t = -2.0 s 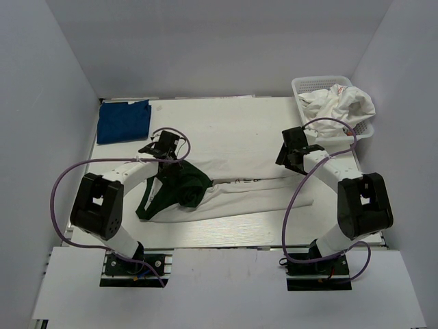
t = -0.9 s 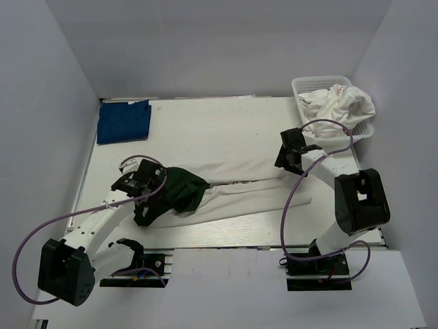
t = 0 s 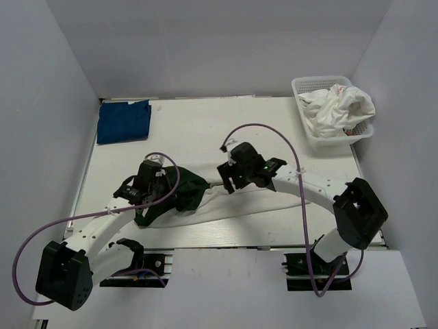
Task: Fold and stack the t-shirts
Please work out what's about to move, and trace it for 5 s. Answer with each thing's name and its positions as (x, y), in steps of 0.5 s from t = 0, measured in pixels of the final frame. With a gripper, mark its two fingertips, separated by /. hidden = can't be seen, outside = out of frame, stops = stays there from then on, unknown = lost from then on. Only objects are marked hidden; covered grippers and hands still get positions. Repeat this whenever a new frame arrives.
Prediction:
robot's left gripper: (177, 195)/(178, 195) (180, 175)/(180, 175) (179, 174)/(179, 174) (175, 175)/(175, 175) (170, 194)/(170, 194) (163, 224)/(179, 213) (172, 218)/(179, 213) (175, 194)/(175, 194) (174, 187)/(174, 187) (171, 190)/(171, 190) (170, 192)/(170, 192)
robot's right gripper: (225, 186)/(239, 177) (199, 187)/(211, 178) (185, 186)/(199, 180) (203, 190)/(203, 190) (207, 190)/(207, 190) (213, 199)/(215, 198) (202, 198)/(211, 190) (191, 194)/(203, 187) (194, 191)/(199, 190) (204, 192)/(204, 192) (202, 192)/(210, 188)

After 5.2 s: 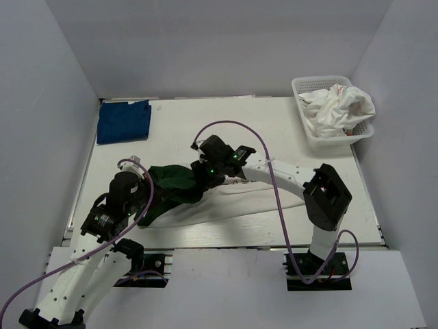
white and green t-shirt: (216, 192) (216, 192) (216, 193) (216, 193) (216, 193) (221, 187) (229, 174) (222, 169) (221, 163) stops
robot's left gripper: (170, 192)/(170, 192) (169, 193)/(169, 193) (169, 208)/(169, 208) (164, 236)/(180, 223) (176, 198)/(194, 189) (179, 196)/(197, 187) (199, 128)/(216, 121) (210, 117)/(223, 109) (209, 106)/(222, 98) (191, 131)/(207, 130) (191, 214)/(206, 210)
robot's right gripper: (196, 191)/(205, 187) (200, 189)/(200, 189) (212, 187)/(212, 187) (218, 205)/(227, 198) (221, 172)/(240, 167) (241, 174)/(260, 176) (227, 211)/(245, 207) (221, 229)/(234, 218) (222, 220)/(236, 208) (236, 219)/(254, 213) (239, 228)/(256, 223)

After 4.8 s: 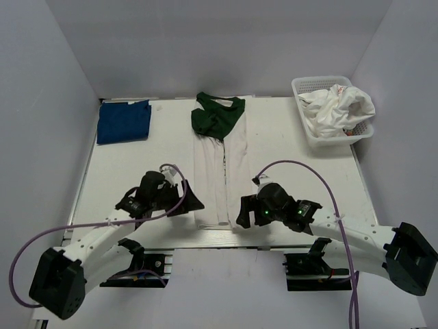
white and green t-shirt: (221, 163) (221, 163) (221, 163) (220, 149) (220, 141) (220, 137) (220, 136) (220, 136) (219, 132) stops
robot's left gripper: (188, 209)/(203, 205) (194, 225)/(207, 221) (202, 224)/(202, 224) (207, 195)/(207, 195) (203, 153)/(203, 153) (201, 141)/(201, 141) (189, 137)/(207, 132) (181, 161)/(200, 156) (174, 181)/(192, 175) (183, 169)/(201, 164) (190, 168)/(202, 165)
robot's right gripper: (237, 221)/(254, 216) (239, 228)/(256, 224) (250, 226)/(250, 226) (244, 191)/(244, 191) (245, 148)/(245, 148) (242, 134)/(242, 134) (235, 133)/(245, 132) (224, 150)/(241, 147) (211, 124)/(228, 122) (236, 132)/(255, 134) (242, 154)/(257, 158)

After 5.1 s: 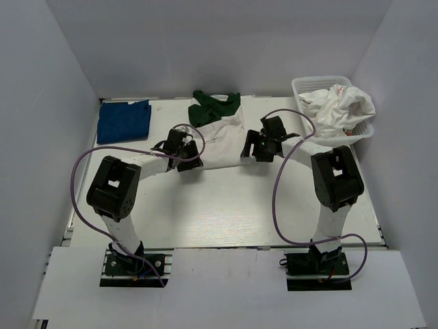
white and green t-shirt: (219, 131) (220, 134) (222, 145) (223, 170) (221, 165) (215, 158) (211, 148) (221, 164) (226, 168) (223, 159) (212, 147)
robot's left gripper: (192, 167)/(202, 165) (199, 167)/(199, 167) (203, 174)/(203, 174) (201, 177)/(201, 177) (193, 158)/(193, 158) (186, 145)/(186, 145) (186, 147)/(186, 147) (200, 199)/(200, 199) (203, 170)/(203, 170) (196, 147)/(196, 147) (183, 135)/(183, 135)
robot's right gripper: (242, 156)/(256, 159) (248, 162)/(248, 162) (259, 164)/(259, 164) (264, 163)/(264, 163) (252, 142)/(252, 142) (240, 131)/(240, 131) (246, 134)/(246, 134) (260, 172)/(260, 172) (257, 154)/(257, 154) (251, 132)/(251, 132) (227, 114)/(227, 114)

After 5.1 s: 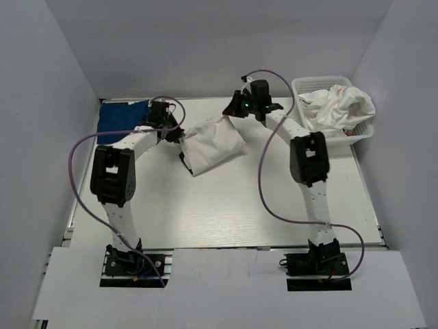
white and green t-shirt: (211, 145) (203, 138) (206, 142) (228, 178) (231, 197) (231, 198) (226, 190) (219, 182) (207, 165) (209, 172) (211, 166)
robot's left gripper: (183, 134)/(183, 134) (171, 125)/(187, 115) (192, 148)/(206, 141) (206, 186)/(222, 186) (197, 181)/(216, 181) (206, 183)/(213, 183) (209, 176)/(209, 176) (188, 166)/(188, 166) (178, 154)/(178, 154) (181, 156)/(181, 156) (178, 152)/(178, 152)
robot's right gripper: (224, 112)/(225, 112) (221, 113)/(236, 112) (209, 143)/(223, 139) (230, 196)/(244, 190) (239, 184)/(257, 178) (248, 179)/(263, 179) (252, 172)/(252, 172) (241, 154)/(241, 154) (227, 143)/(227, 143) (234, 145)/(234, 145) (234, 145)/(234, 145)

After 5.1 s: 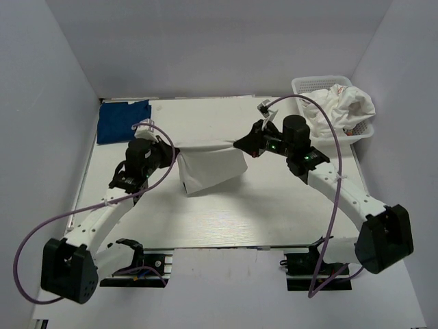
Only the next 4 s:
white and green t-shirt: (211, 165) (210, 162) (207, 162) (207, 162) (209, 162) (216, 172) (222, 182) stops
robot's left gripper: (177, 149)/(177, 149) (177, 148)/(177, 148) (177, 155)/(177, 155) (168, 144)/(186, 135) (189, 158)/(204, 151) (198, 160)/(211, 158) (203, 160)/(217, 165) (206, 198)/(218, 201) (199, 199)/(213, 201)
robot's right gripper: (235, 143)/(235, 143) (228, 129)/(228, 129) (225, 140)/(225, 140) (225, 138)/(239, 135) (224, 168)/(231, 169) (229, 179)/(239, 181) (230, 191)/(244, 188) (226, 167)/(239, 167) (231, 163)/(243, 163)

